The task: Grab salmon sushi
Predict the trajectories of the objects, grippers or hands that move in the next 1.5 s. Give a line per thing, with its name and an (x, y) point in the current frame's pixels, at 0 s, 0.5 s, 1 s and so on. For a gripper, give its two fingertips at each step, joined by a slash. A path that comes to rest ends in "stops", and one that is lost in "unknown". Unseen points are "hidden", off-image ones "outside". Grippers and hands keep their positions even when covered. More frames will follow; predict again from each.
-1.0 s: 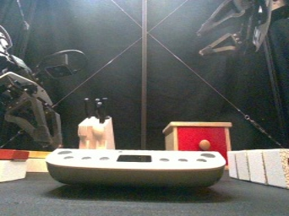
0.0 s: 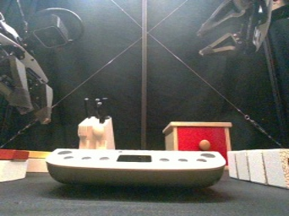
left gripper: (26, 112)/(46, 123) (19, 142)/(25, 141) (13, 154)/(19, 153) (5, 159)/(13, 157)

